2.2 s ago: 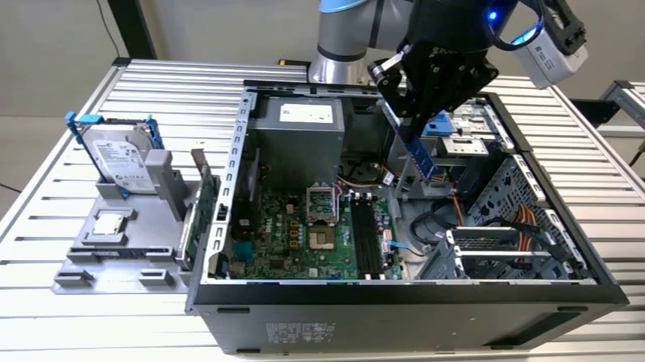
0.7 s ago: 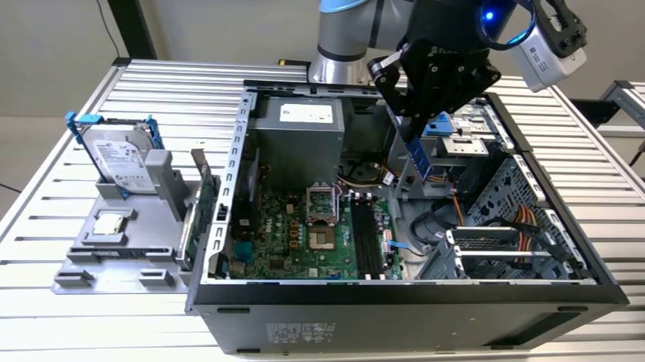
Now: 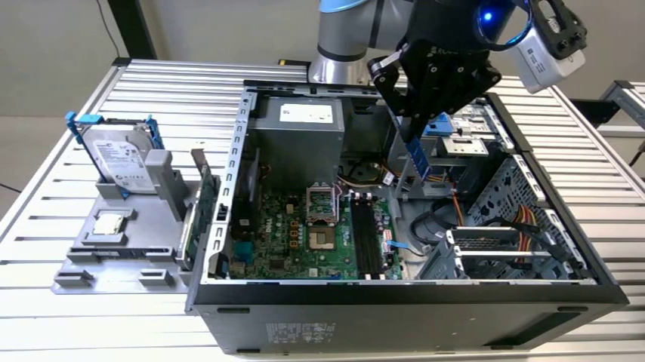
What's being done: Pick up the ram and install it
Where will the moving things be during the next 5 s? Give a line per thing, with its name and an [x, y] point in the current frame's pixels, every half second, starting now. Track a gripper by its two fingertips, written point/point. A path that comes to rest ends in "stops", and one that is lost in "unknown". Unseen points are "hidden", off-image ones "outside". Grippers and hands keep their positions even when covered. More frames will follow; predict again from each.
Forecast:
blue RAM stick: [408, 142] [409, 142] [411, 143] [414, 143] [417, 144] [419, 144] [420, 145] stops
gripper: [409, 137]/[409, 137] [410, 137]/[410, 137] [412, 138]/[412, 138] [413, 138]/[413, 138] [417, 139]/[417, 139] [420, 139]/[420, 139] stops

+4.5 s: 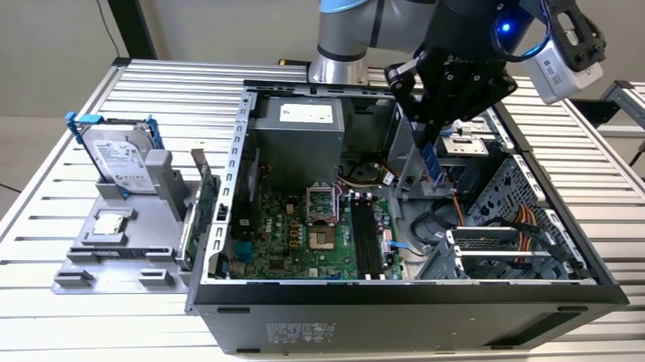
blue RAM stick: [423, 147] [423, 148] [422, 148] [422, 149] [421, 152] [420, 155] [419, 158] [418, 159] [418, 160] [417, 162] [415, 165]
gripper: [422, 142]/[422, 142] [422, 143]/[422, 143] [422, 144]/[422, 144] [422, 144]/[422, 144] [420, 147]/[420, 147] [420, 150]/[420, 150] [419, 153]/[419, 153] [418, 155]/[418, 155] [418, 155]/[418, 155] [417, 157]/[417, 157] [416, 161]/[416, 161]

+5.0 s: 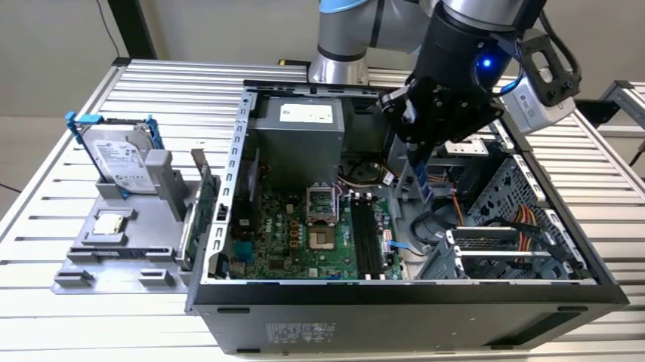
blue RAM stick: [415, 165] [413, 168] [412, 169] [412, 170] [412, 172] [411, 175] [410, 178] [409, 181] [408, 184] stops
gripper: [416, 161]/[416, 161] [415, 164]/[415, 164] [414, 167]/[414, 167] [414, 167]/[414, 167] [413, 168]/[413, 168] [412, 171]/[412, 171] [411, 174]/[411, 174] [409, 177]/[409, 177] [408, 180]/[408, 180] stops

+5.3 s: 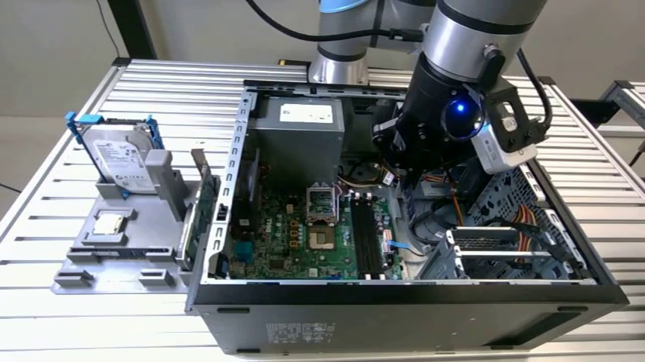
blue RAM stick: [406, 188] [405, 191] [405, 193] [403, 196] [401, 200] [396, 203] [393, 206] [391, 207] [390, 210] [389, 213] [388, 215]
gripper: [407, 184]/[407, 184] [406, 185]/[406, 185] [405, 188]/[405, 188] [404, 193]/[404, 193] [402, 197]/[402, 197] [396, 201]/[396, 201] [392, 204]/[392, 204] [392, 205]/[392, 205] [391, 206]/[391, 206] [390, 209]/[390, 209] [388, 211]/[388, 211]

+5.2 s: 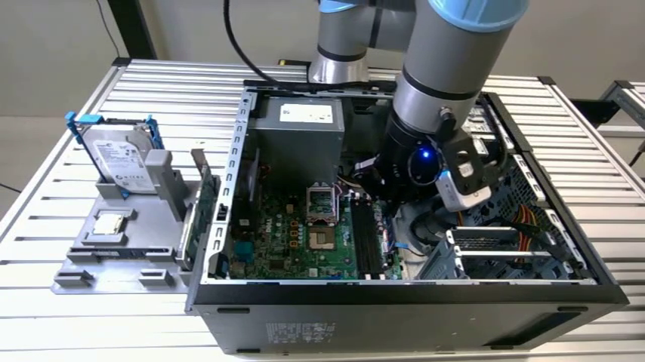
blue RAM stick: [387, 216] [386, 218] [385, 221] [384, 222] [384, 224] [383, 225] [383, 226] [382, 228] stops
gripper: [388, 212]/[388, 212] [387, 215]/[387, 215] [386, 217]/[386, 217] [386, 219]/[386, 219] [385, 220]/[385, 220] [384, 221]/[384, 221] [384, 223]/[384, 223] [382, 225]/[382, 225] stops

